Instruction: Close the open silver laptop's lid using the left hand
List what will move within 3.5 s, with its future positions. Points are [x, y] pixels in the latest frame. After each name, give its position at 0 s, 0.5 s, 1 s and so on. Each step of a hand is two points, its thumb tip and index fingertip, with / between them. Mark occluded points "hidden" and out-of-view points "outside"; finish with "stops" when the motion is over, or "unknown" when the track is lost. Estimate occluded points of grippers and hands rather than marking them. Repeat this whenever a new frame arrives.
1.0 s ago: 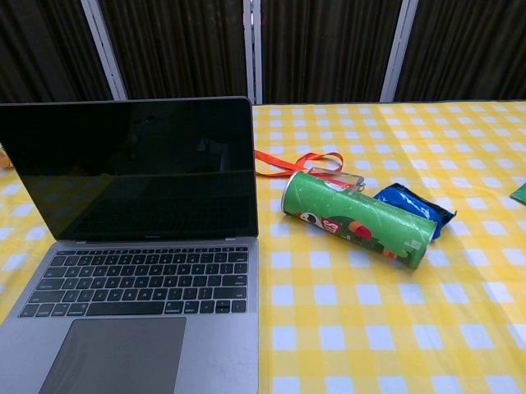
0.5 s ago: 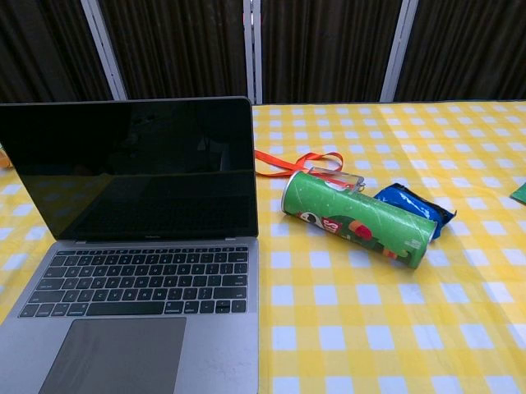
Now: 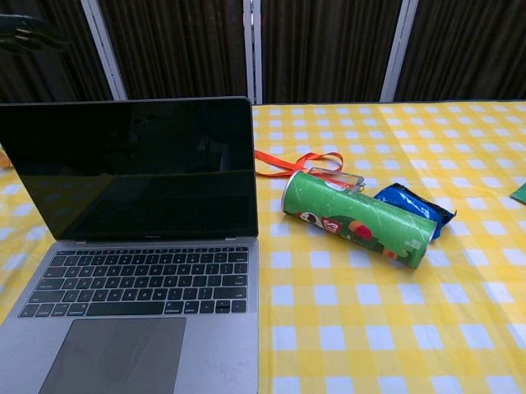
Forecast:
silver laptop: [134, 250] [134, 250] [132, 256] [132, 299] [131, 316] [133, 320] stops
left robot hand: [0, 70]/[68, 45] [40, 79]/[108, 100] [19, 94]/[95, 117] [3, 192]/[68, 202] [16, 246]/[82, 273] [46, 292]/[104, 323] [53, 288]/[110, 319] outside

